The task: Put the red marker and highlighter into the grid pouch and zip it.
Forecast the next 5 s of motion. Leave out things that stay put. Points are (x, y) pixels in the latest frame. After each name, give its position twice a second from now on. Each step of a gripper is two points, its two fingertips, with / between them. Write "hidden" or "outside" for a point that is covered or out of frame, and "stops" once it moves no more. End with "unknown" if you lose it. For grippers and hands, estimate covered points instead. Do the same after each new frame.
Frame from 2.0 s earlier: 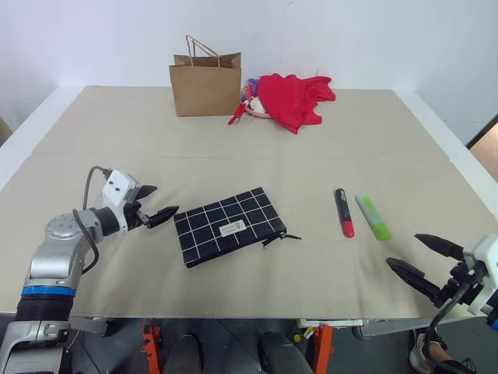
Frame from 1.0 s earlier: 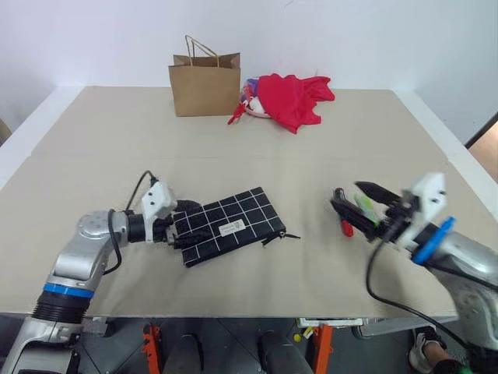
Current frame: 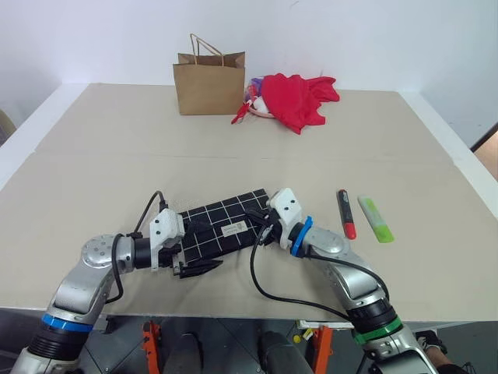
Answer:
black grid-patterned zipper pouch: (230, 227) (230, 227) (230, 227) (230, 227) (231, 219) (236, 215) (248, 216) (249, 218) (249, 221) (250, 221) (262, 216)
left gripper: (213, 227)/(223, 261) (209, 225)/(220, 259) (202, 221)/(207, 260) (200, 226)/(202, 266) (210, 230)/(209, 248) (219, 231)/(216, 236) (228, 228)/(222, 234) (229, 228)/(223, 234) (227, 231)/(222, 237) (229, 231)/(223, 237) (238, 226)/(233, 231)
right gripper: (244, 210)/(245, 214) (254, 214)/(254, 218) (254, 215)/(254, 219) (254, 214)/(254, 218) (254, 214)/(255, 218) (263, 210)/(260, 220) (301, 205)/(281, 240) (306, 220)/(287, 256) (311, 228)/(297, 245) (300, 238)/(299, 242) (252, 225)/(251, 229)

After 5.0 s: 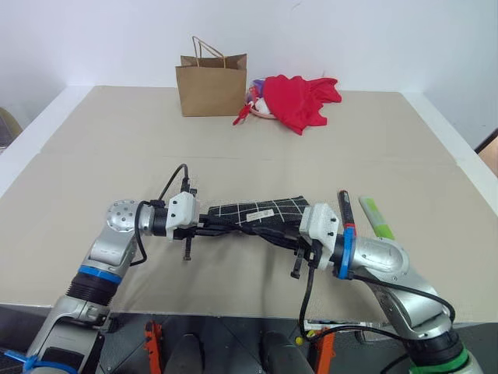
black grid-patterned zipper pouch: (262, 216) (265, 218) (270, 218) (271, 218) (269, 217) (261, 211) (261, 210) (265, 215) (270, 221) (272, 221) (276, 220)
black marker with red cap: (344, 213) (344, 213) (344, 213) (344, 213) (344, 213) (344, 213) (345, 212) (336, 214) (320, 238) (307, 234) (286, 224)
left gripper: (238, 226)/(233, 231) (241, 225)/(235, 230) (246, 224)/(239, 230) (247, 224)/(240, 229) (247, 222)/(240, 227) (242, 216)/(236, 222) (242, 213)/(236, 219) (243, 218)/(237, 223) (244, 223)/(237, 228) (248, 223)/(241, 229) (253, 224)/(246, 230)
right gripper: (252, 225)/(251, 229) (239, 224)/(239, 228) (223, 219)/(223, 223) (278, 205)/(265, 214) (356, 193)/(325, 205) (355, 215)/(323, 218) (352, 219)/(337, 221) (345, 217)/(336, 224) (330, 235)/(326, 249) (316, 228)/(311, 244) (308, 220)/(301, 265)

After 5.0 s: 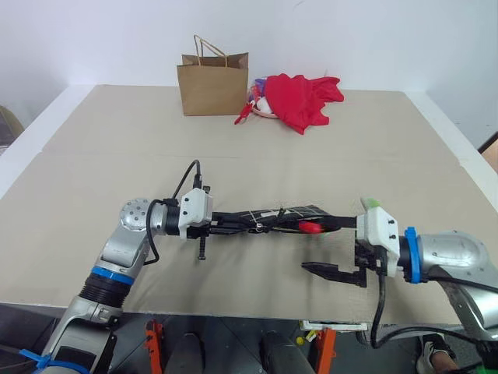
green highlighter: (373, 217) (373, 217) (376, 218) (362, 210) (342, 206) (329, 226) (315, 240) (289, 228) hidden hidden hidden
right gripper: (308, 220)/(301, 265) (398, 199)/(368, 219) (394, 226)/(361, 229) (373, 212)/(357, 218) (352, 203)/(340, 217) (339, 221)/(331, 238) (328, 233)/(320, 252) (308, 221)/(302, 249) (273, 206)/(268, 253) (268, 219)/(266, 235) (267, 228)/(266, 235)

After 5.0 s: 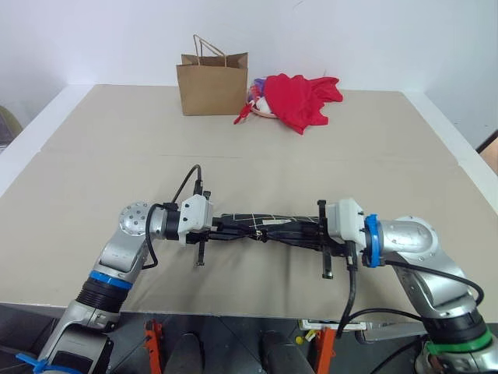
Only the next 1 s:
black grid-patterned zipper pouch: (279, 228) (264, 222) (263, 226)
left gripper: (254, 231)/(247, 236) (240, 226)/(233, 231) (225, 189)/(233, 221)
right gripper: (267, 228)/(266, 235) (342, 245)/(342, 249) (360, 197)/(338, 220)

